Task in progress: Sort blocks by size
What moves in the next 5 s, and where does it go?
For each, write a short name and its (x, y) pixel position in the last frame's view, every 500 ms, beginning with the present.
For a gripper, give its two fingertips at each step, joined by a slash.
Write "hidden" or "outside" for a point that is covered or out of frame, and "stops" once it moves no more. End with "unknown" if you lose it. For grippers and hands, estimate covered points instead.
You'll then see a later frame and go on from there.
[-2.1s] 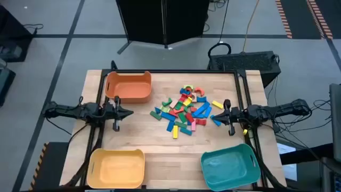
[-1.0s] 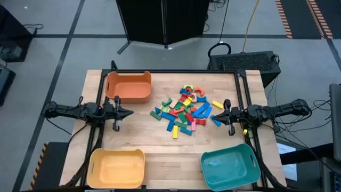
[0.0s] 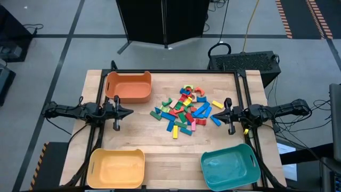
robot's left gripper: (134, 112)/(134, 112) (134, 112)/(134, 112) (131, 106)/(131, 106) (131, 101)/(131, 101) (136, 99)/(137, 100) (144, 96)/(145, 99) (156, 96)/(157, 99) (162, 93)/(163, 96) (160, 96)/(161, 98) stops
robot's right gripper: (212, 116)/(212, 116) (213, 114)/(213, 114) (213, 110)/(213, 110) (210, 103)/(210, 103) (208, 97)/(208, 97) (211, 96)/(212, 94) (214, 99)/(217, 96) (214, 105)/(217, 102) (216, 104)/(219, 101) stops

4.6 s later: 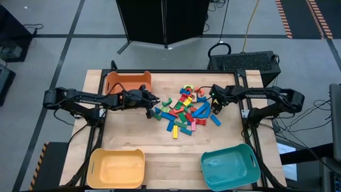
yellow rectangular block: hidden hidden hidden hidden hidden hidden (215, 129) (215, 145) (220, 161) (222, 167) (222, 167)
robot's left gripper: (160, 99)/(160, 101) (160, 98)/(161, 101) (160, 98)/(161, 100) (162, 96)/(162, 99) (162, 95)/(163, 98) (162, 95)/(163, 98) (162, 95)/(163, 98) (163, 94)/(164, 96) (163, 94)/(164, 97) (165, 101)/(165, 103) (165, 107)/(165, 110)
robot's right gripper: (216, 106)/(221, 101) (216, 106)/(220, 102) (217, 106)/(219, 104) (216, 107)/(219, 105) (215, 112)/(217, 110) (213, 119)/(214, 117) (213, 132)/(215, 130) (213, 147)/(215, 145) (219, 164)/(220, 161) (222, 169)/(223, 166) (221, 169)/(223, 165)

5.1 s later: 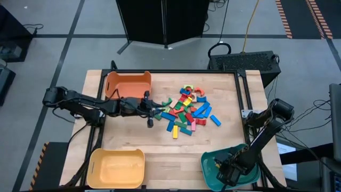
robot's right gripper: (221, 169)/(223, 164) (221, 170)/(223, 165) (218, 158)/(221, 152) (214, 138)/(217, 132) (214, 123)/(218, 117) (213, 120)/(219, 114) (214, 123)/(219, 117) (215, 122)/(218, 118) (216, 122)/(218, 120) (218, 125)/(220, 123) (218, 132)/(220, 131)

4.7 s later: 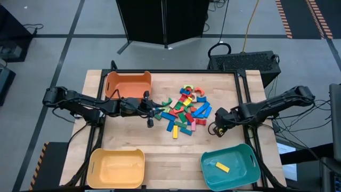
blue rectangular block: hidden hidden hidden (216, 147) hidden hidden hidden hidden (227, 167) stops
robot's right gripper: (219, 128)/(221, 126) (216, 134)/(218, 131) (215, 141)/(217, 139) (217, 154)/(219, 151) (219, 168)/(221, 165) (225, 170)/(227, 167) (225, 168)/(228, 164) (225, 168)/(228, 163) (221, 151)/(223, 147) (212, 127)/(214, 123) (200, 114)/(200, 110)

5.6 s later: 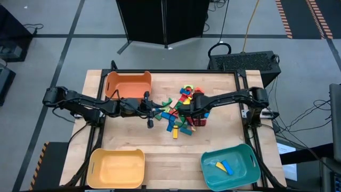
robot's right gripper: (199, 112)/(199, 107) (197, 113)/(196, 105) (197, 117)/(196, 109) (199, 119)/(198, 111) (199, 117)/(199, 114) (198, 117)/(198, 113) (200, 115)/(201, 111) (207, 128)/(208, 124) (214, 148)/(215, 144) (217, 160)/(218, 156) (220, 168)/(220, 163)

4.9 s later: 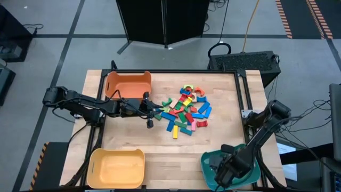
robot's right gripper: (220, 168)/(220, 163) (219, 168)/(220, 162) (217, 158)/(219, 152) (214, 136)/(216, 130) (203, 121)/(205, 115) (196, 117)/(198, 112) (198, 117)/(199, 112) (197, 117)/(198, 112) (196, 118)/(197, 114) stops

